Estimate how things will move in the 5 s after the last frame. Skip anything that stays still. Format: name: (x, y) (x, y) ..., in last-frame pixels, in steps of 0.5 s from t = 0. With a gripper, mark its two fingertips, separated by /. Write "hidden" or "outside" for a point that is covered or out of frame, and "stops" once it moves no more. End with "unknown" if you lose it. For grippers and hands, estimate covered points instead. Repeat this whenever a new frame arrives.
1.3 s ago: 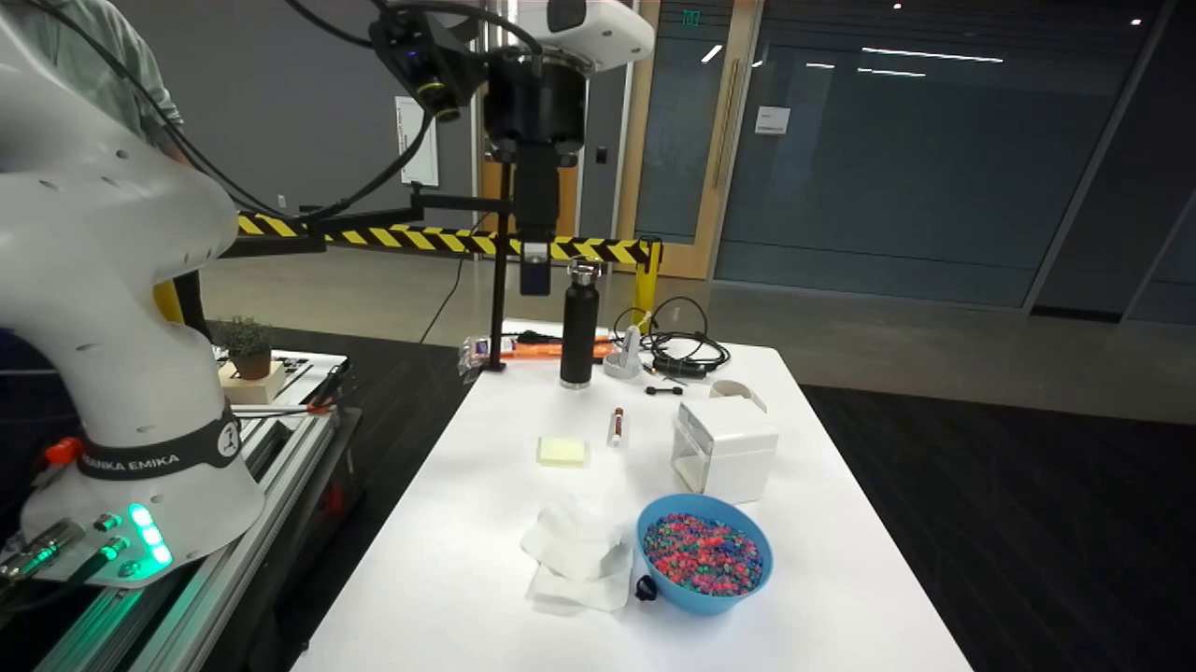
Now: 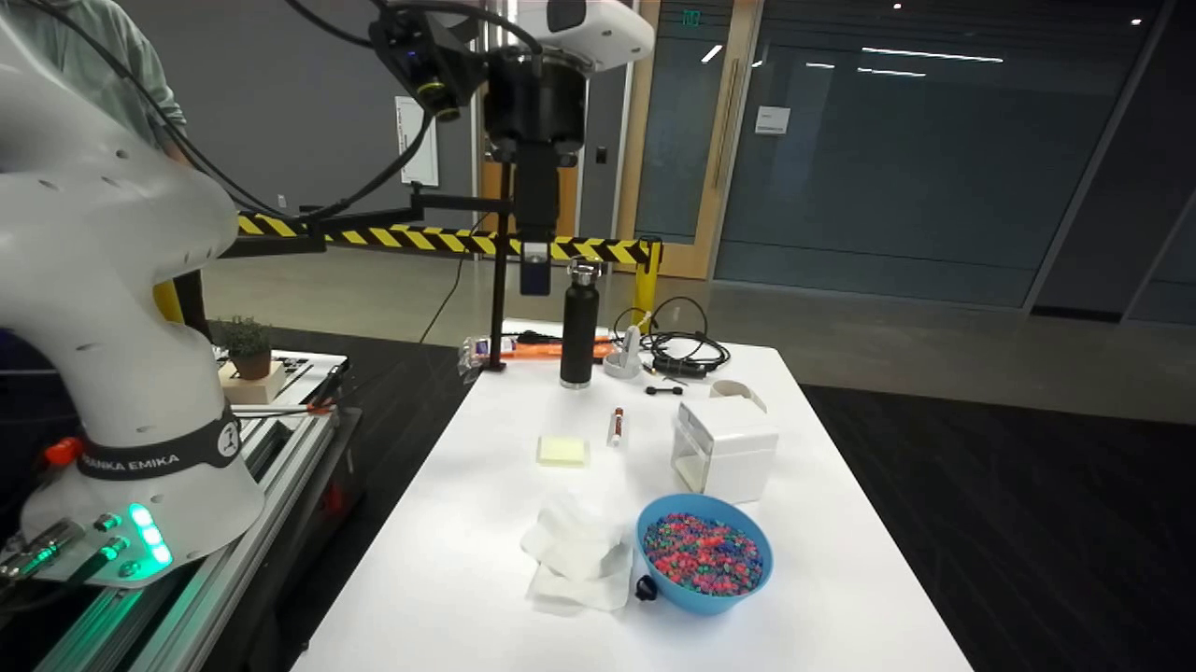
gripper: (537, 293)/(538, 287) (537, 293)/(538, 287) (528, 298)/(534, 291) (457, 317)/(500, 294) (328, 339)/(404, 311) (340, 307)/(411, 284) (348, 303)/(417, 283) (361, 302)/(429, 280) (434, 287)/(494, 261) (491, 314)/(546, 288) (535, 334)/(586, 302)

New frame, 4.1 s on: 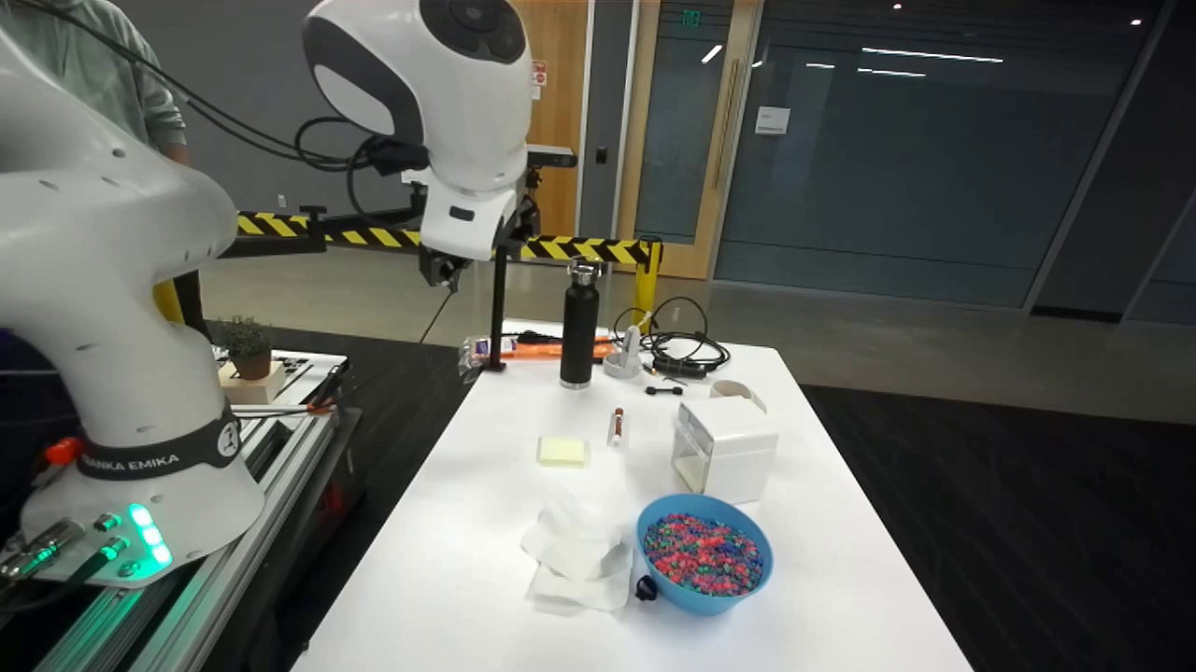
gripper: (453, 289)/(511, 262) (502, 325)/(557, 298) (540, 334)/(589, 300) (563, 338)/(607, 294) (568, 350)/(611, 304) (567, 372)/(612, 325) (512, 406)/(560, 373) (470, 392)/(518, 371) (489, 345)/(535, 328) (502, 339)/(548, 320) (573, 312)/(614, 285)

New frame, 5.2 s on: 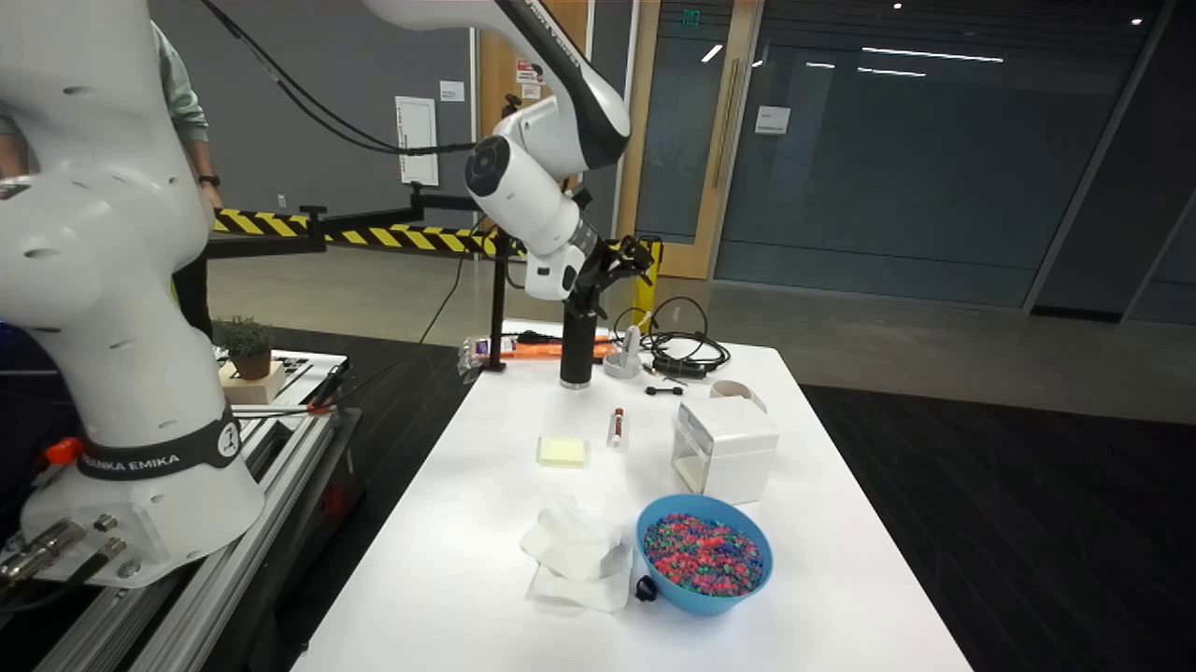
gripper: (606, 315)/(647, 285) (653, 353)/(691, 313) (648, 374)/(682, 331) (672, 391)/(707, 345) (668, 412)/(703, 366) (637, 425)/(672, 380) (632, 434)/(669, 390) (617, 433)/(654, 393) (617, 420)/(656, 386) (590, 426)/(632, 401) (598, 416)/(641, 395)

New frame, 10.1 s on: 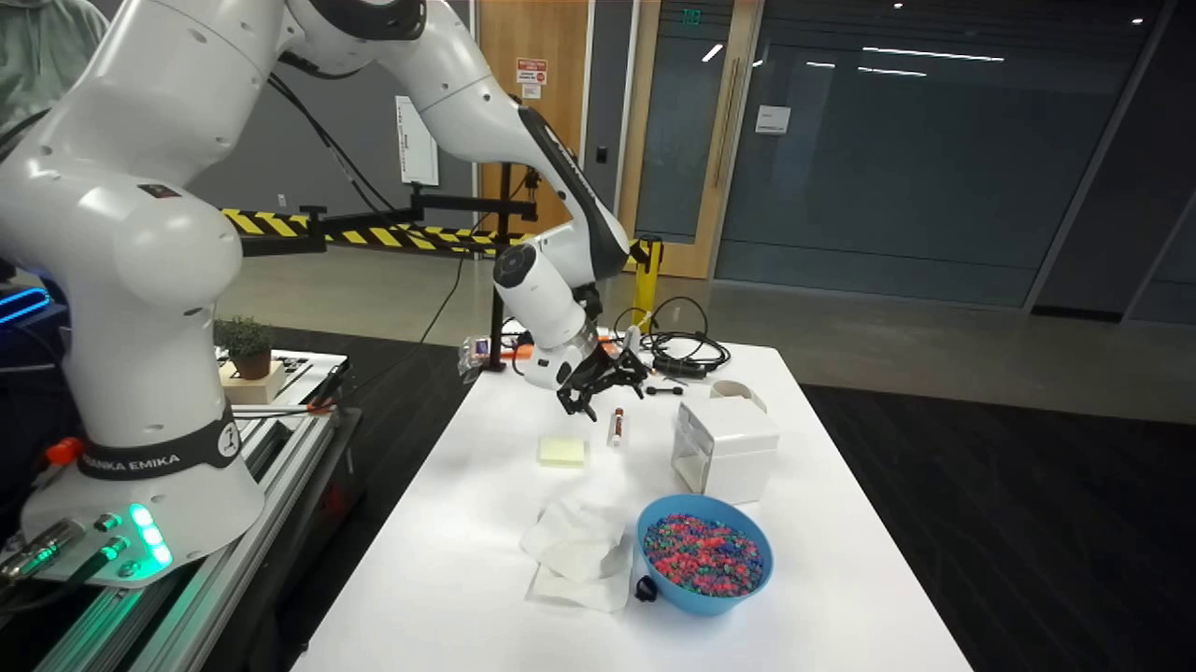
gripper: (596, 417)/(639, 397) (600, 417)/(643, 397) (611, 419)/(654, 393) (609, 424)/(651, 395) (619, 437)/(663, 407) (616, 445)/(662, 416) (618, 447)/(664, 417) (636, 443)/(682, 413) (638, 451)/(684, 422) (637, 454)/(683, 426) (645, 445)/(690, 417)

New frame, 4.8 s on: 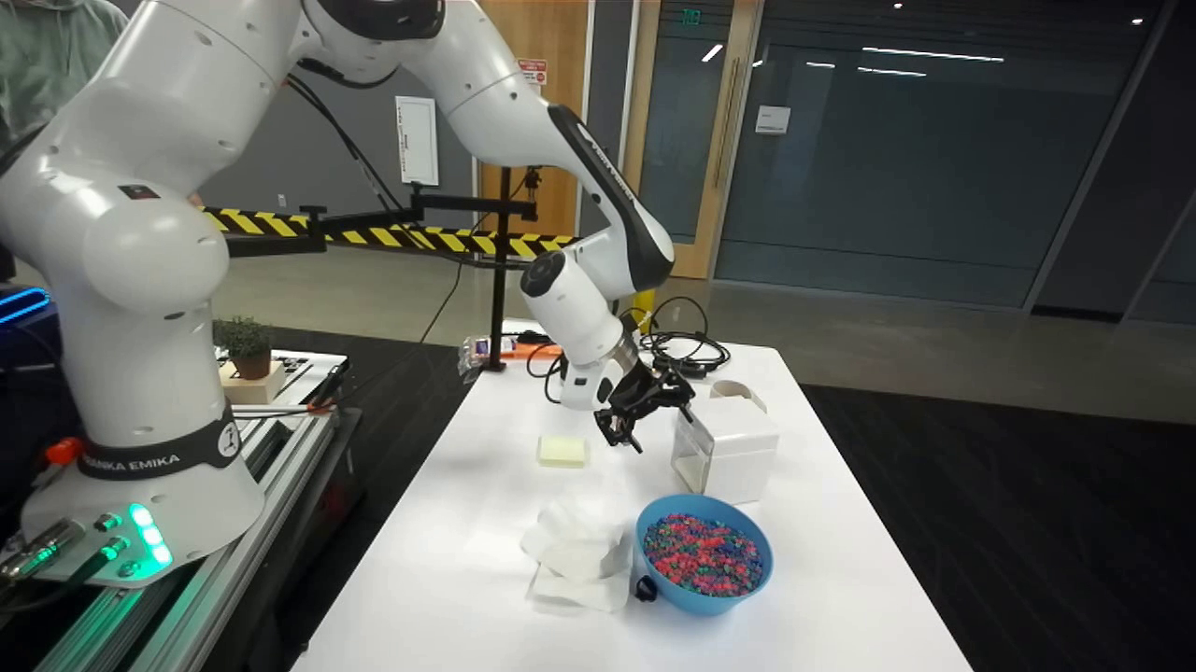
gripper: (641, 448)/(687, 420) (646, 444)/(691, 417) (650, 446)/(695, 418) (652, 447)/(698, 419) (651, 446)/(697, 419) (650, 444)/(696, 418) (643, 444)/(689, 419) (617, 458)/(664, 436) (625, 458)/(672, 436) (632, 446)/(679, 423) (635, 443)/(681, 419)

